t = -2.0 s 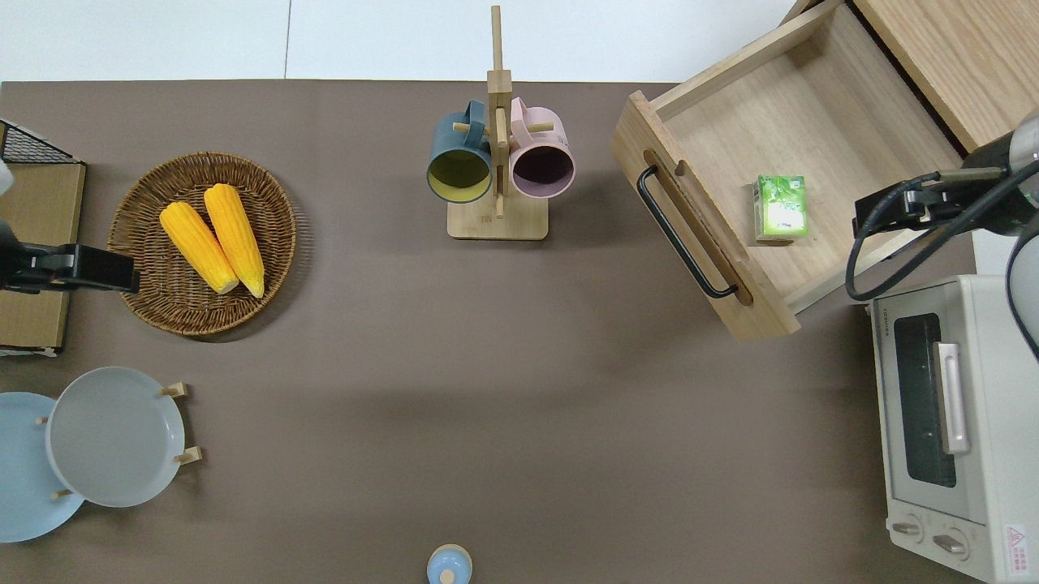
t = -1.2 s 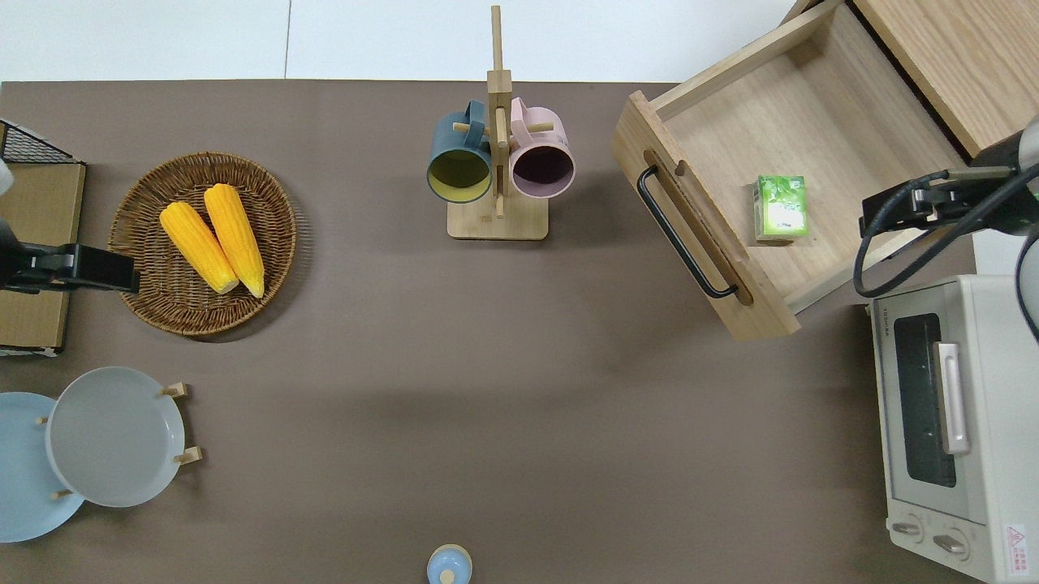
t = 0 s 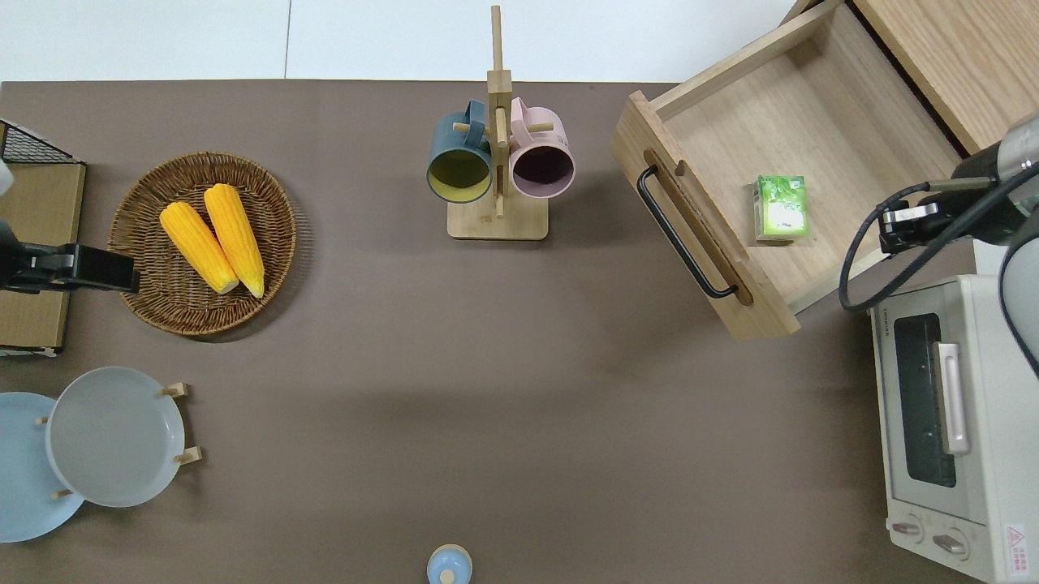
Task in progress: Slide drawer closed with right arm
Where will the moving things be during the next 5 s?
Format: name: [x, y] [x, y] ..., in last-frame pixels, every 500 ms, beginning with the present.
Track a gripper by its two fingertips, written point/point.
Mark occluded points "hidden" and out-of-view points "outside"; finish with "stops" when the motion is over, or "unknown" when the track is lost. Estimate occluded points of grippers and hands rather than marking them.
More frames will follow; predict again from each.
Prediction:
wooden drawer with black handle: [787, 170] [787, 170] [787, 170] [787, 170] [787, 170] [787, 170] [787, 170] [788, 170] [795, 165] [817, 152] [838, 140]
right gripper: [903, 213]/[903, 232] [862, 228]/[864, 247] [821, 243]/[825, 263] [743, 244]/[747, 263] [677, 247]/[685, 264] [673, 233]/[682, 249] [673, 223]/[683, 238] [682, 221]/[691, 236] [697, 214]/[706, 229] [727, 196]/[737, 211] [758, 179]/[768, 193]

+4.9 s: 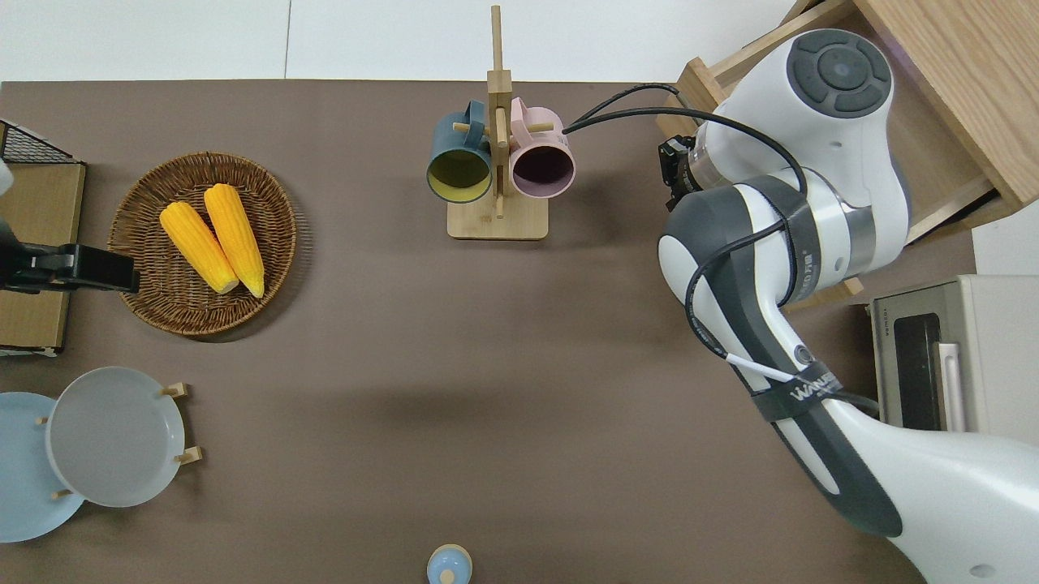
wooden drawer with black handle: [833, 143] [853, 132] [884, 114] [902, 103] [913, 95] stops
right gripper: [750, 183]/[760, 198] [781, 165]/[791, 180] [837, 135]/[847, 150] [870, 118]/[880, 132] [887, 107]/[897, 121] [891, 105]/[901, 120] [891, 105]/[901, 120] [891, 105]/[901, 120] [827, 147]/[837, 162] [822, 177]/[829, 194] [909, 217]/[911, 237]

